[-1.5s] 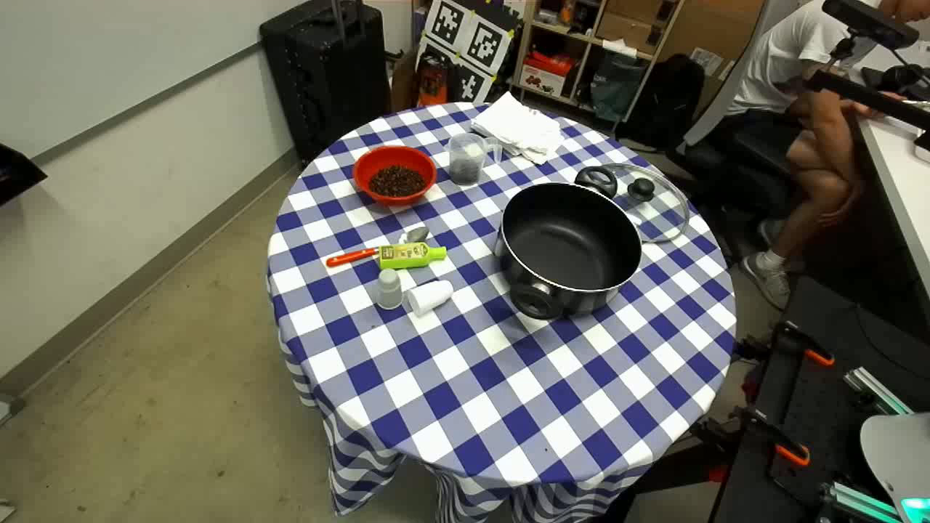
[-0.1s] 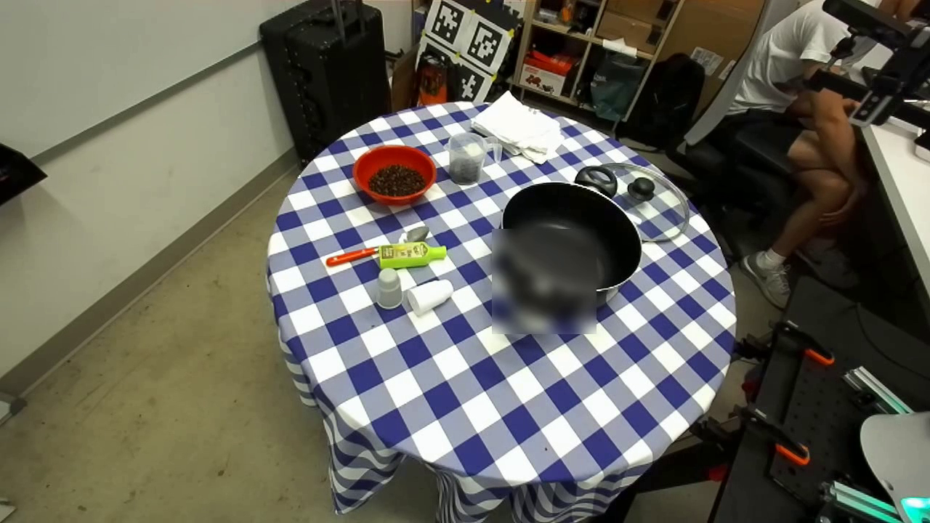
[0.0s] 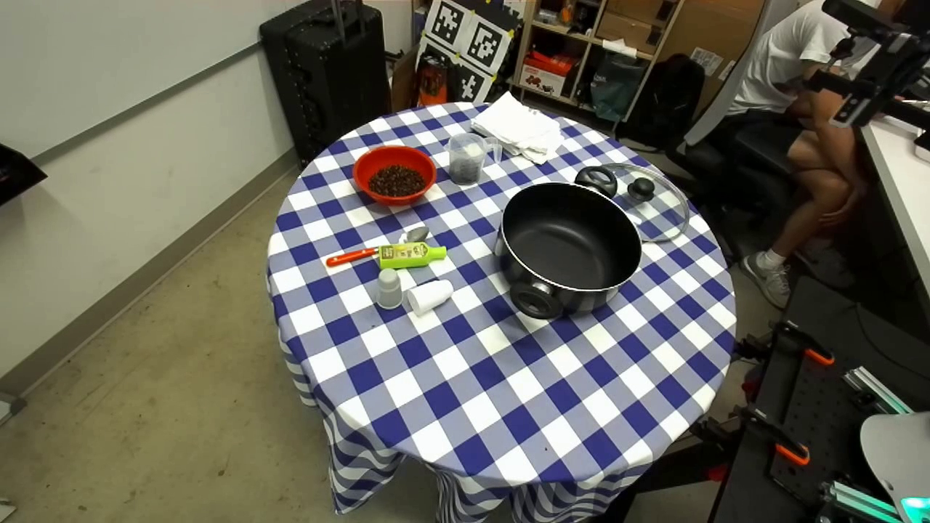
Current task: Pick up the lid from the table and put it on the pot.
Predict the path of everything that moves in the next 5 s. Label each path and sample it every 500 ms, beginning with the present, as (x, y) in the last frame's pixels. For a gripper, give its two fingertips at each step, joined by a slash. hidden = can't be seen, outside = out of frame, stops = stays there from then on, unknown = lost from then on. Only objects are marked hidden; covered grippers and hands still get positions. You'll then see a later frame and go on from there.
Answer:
glass lid with black knob: (639, 202) (639, 202) (639, 202) (639, 202) (639, 202) (639, 202) (640, 202) (647, 199) (672, 184) (688, 169) (664, 190)
gripper: (856, 125)/(838, 127) (760, 136)/(728, 139) (705, 166)/(670, 171) (682, 182)/(647, 189) (670, 186)/(636, 193) (661, 186)/(629, 192) (651, 188)/(633, 191) (655, 190)/(638, 193) (692, 169)/(673, 171) (714, 145)/(694, 148) (692, 152)/(674, 158)

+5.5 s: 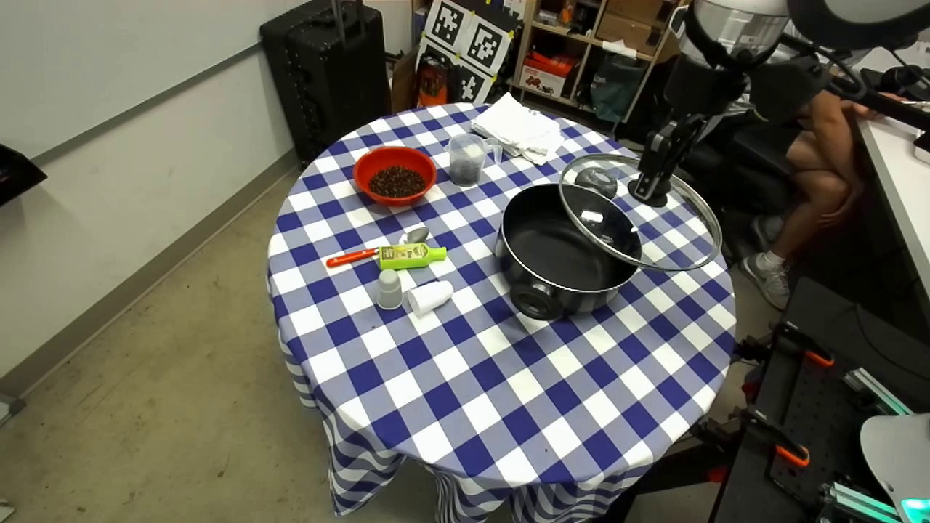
glass lid with black knob: (641, 211) (615, 236) (592, 242) (580, 236) stops
gripper: (658, 181)/(642, 192) (631, 207)/(616, 222) (606, 215)/(591, 230) (594, 209)/(579, 224) stops

